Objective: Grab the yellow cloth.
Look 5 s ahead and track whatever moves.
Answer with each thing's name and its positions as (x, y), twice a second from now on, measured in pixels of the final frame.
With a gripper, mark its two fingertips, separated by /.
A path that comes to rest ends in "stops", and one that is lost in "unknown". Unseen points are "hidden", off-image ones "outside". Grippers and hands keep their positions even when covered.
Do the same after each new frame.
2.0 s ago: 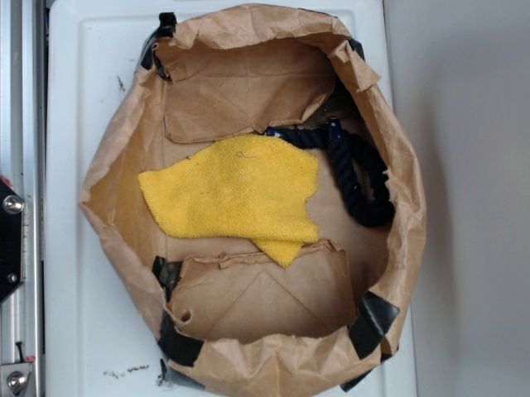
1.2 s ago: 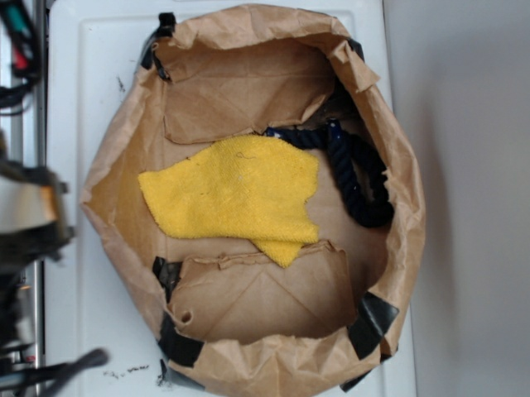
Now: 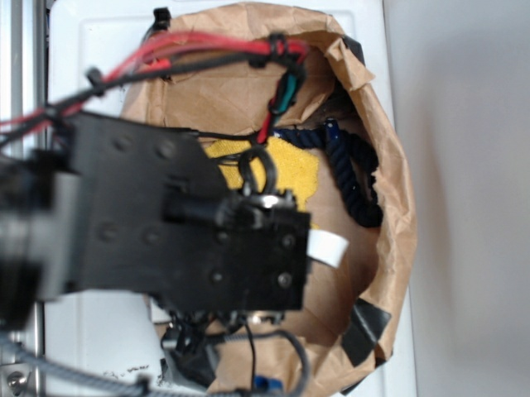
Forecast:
black robot gripper: (176, 299)/(192, 180) (218, 267)/(233, 152) (259, 235)/(274, 123) (277, 215)/(289, 125) (280, 189)/(284, 165) (266, 182)/(270, 163) (243, 164)/(247, 146) (247, 186)/(256, 135) (250, 208)/(265, 124) (251, 229)/(272, 129) (253, 230)/(272, 141)

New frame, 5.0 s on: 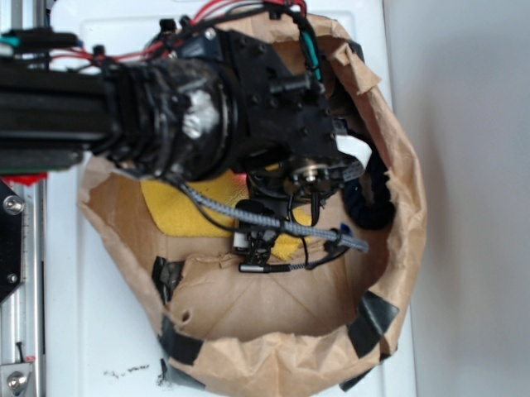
black robot gripper: (253, 230)/(272, 141) (269, 201)/(279, 153) (287, 171)/(292, 147) (266, 185)/(273, 150) (256, 207)/(266, 145) (246, 228)/(259, 140) (241, 239)/(256, 139) (246, 227)/(257, 157) (251, 215)/(258, 175) (255, 205)/(259, 185) (261, 203)/(264, 186)

